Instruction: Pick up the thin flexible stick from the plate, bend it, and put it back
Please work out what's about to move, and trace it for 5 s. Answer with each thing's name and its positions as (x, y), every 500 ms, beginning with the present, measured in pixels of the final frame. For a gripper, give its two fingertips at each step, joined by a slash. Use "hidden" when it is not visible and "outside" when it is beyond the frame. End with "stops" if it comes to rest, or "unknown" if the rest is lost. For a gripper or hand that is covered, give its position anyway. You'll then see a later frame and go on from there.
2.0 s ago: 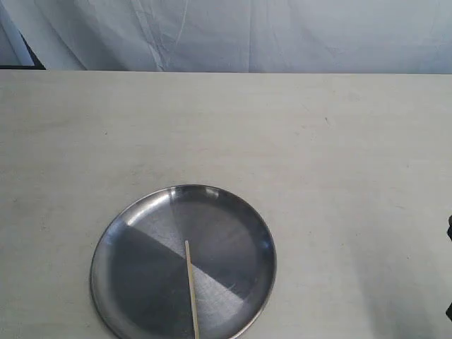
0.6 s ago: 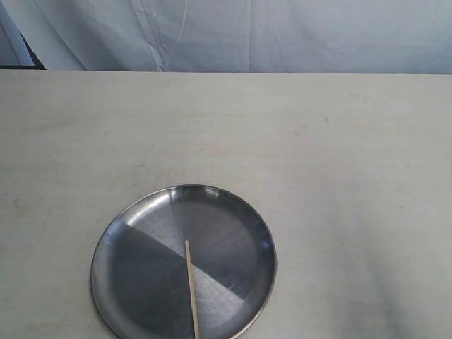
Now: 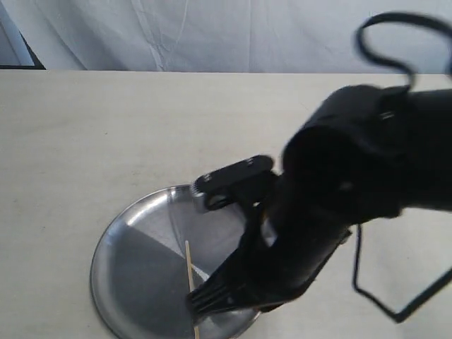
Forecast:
thin flexible yellow stick: (193, 295) (193, 295) (193, 295) (188, 273) (180, 235) (218, 181) (210, 196) (190, 200) (183, 194) (194, 182) (212, 174)
robot's left gripper: outside outside outside outside outside outside outside (153, 115)/(153, 115) (174, 145)/(174, 144) (174, 144)/(174, 144) (173, 133)/(177, 110)
robot's right gripper: (254, 301)/(254, 301) (161, 316)/(198, 293) (168, 338)/(209, 311) (192, 332)/(198, 328) (179, 278)/(182, 276) (217, 185)/(221, 181) (211, 265)/(215, 262) (175, 227)/(180, 225) (170, 235)/(175, 233) (171, 216)/(176, 214) (232, 191)/(237, 190)

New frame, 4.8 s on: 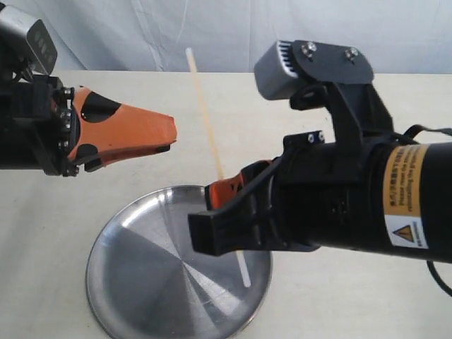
thin flexible yellow stick: (218, 168) (203, 182) (157, 201) (144, 208) (160, 215) (204, 195) (247, 177) (228, 172) (244, 161) (259, 153) (243, 152)
robot's left gripper: (173, 141)/(176, 132) (173, 137)/(177, 112) (170, 135)/(178, 113) (175, 118)/(175, 117) (188, 113)/(188, 112) (226, 98)/(227, 98) (231, 139)/(232, 140) (277, 80)/(278, 80) (252, 145)/(253, 146) (278, 54)/(279, 55) (254, 145)/(255, 146)
robot's right gripper: (207, 198)/(212, 197) (194, 208)/(199, 207) (148, 232)/(153, 230) (130, 237)/(136, 235) (141, 279)/(195, 253) (177, 264)/(179, 263) (241, 205)/(243, 204) (223, 251)/(225, 250) (272, 185)/(274, 184) (192, 233)/(194, 232) (265, 179)/(266, 178)

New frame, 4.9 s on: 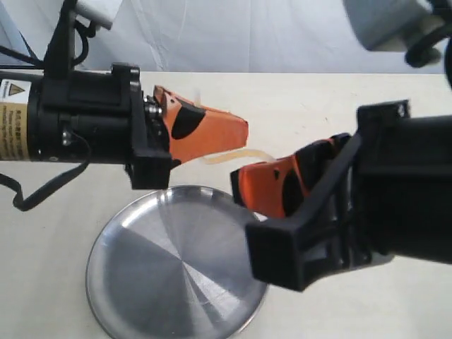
thin flexible yellow stick: (244, 153) (240, 152) (236, 152) (231, 158) (229, 176) (240, 130) (245, 120) (262, 119) (239, 136) (235, 155) (277, 167)
robot's left gripper: (250, 137)/(251, 138) (277, 89)/(278, 90) (245, 132)/(246, 133) (282, 72)/(283, 72) (279, 90)/(280, 90) (278, 23)/(279, 23) (281, 5)/(282, 4) (280, 14)/(281, 13) (304, 76)/(305, 77) (293, 91)/(294, 93) (319, 88)/(321, 89)
robot's right gripper: (237, 180)/(239, 179) (232, 239)/(234, 239) (226, 183)/(228, 182) (234, 228)/(236, 227) (268, 250)/(319, 232) (262, 202)/(310, 184) (248, 214)/(296, 193) (269, 207)/(271, 206) (338, 159)/(340, 158) (221, 234)/(223, 233) (308, 210)/(310, 209)

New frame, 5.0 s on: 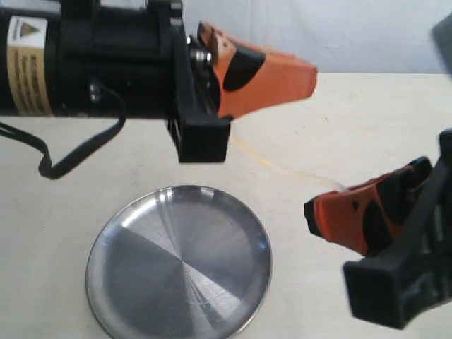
thin flexible yellow stick: (277, 167) (277, 154) (278, 142) (278, 130) (286, 133) (305, 135) (308, 160) (272, 197) (234, 214) (204, 244) (194, 278)
robot's left gripper: (319, 88)/(321, 89) (317, 52)/(318, 53) (315, 57)/(316, 59) (304, 41)/(306, 42) (327, 56)/(328, 58) (308, 10)/(349, 52) outside outside outside outside outside
robot's right gripper: (308, 210)/(310, 209) (258, 237)/(260, 236) (297, 223)/(299, 222) (302, 190)/(304, 189) (351, 169)/(353, 169) (317, 205)/(319, 204) (363, 192)/(365, 192) (291, 255)/(293, 254) (250, 273)/(252, 272) (224, 274)/(225, 273) (207, 318)/(225, 304)

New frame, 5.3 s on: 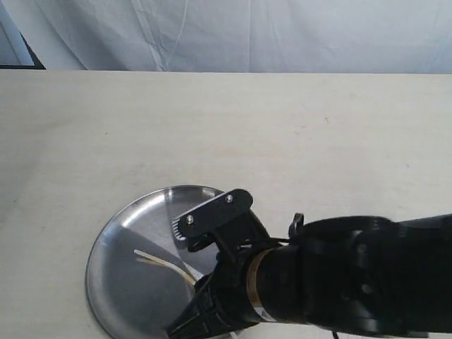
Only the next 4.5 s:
robot's right gripper: (196, 305)/(219, 289) (243, 202)/(244, 202) (363, 126)/(364, 126) outside outside stops

